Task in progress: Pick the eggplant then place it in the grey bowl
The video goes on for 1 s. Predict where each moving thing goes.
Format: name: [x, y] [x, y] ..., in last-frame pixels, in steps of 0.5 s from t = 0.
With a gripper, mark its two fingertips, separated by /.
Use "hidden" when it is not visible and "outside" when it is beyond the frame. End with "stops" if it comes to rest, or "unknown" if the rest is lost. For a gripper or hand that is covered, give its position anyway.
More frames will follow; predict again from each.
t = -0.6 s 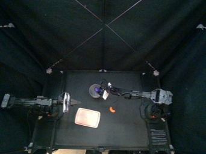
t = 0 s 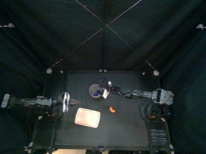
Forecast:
right gripper: [96, 93]/[99, 87] [111, 101]/[112, 95] [125, 108]/[125, 101]

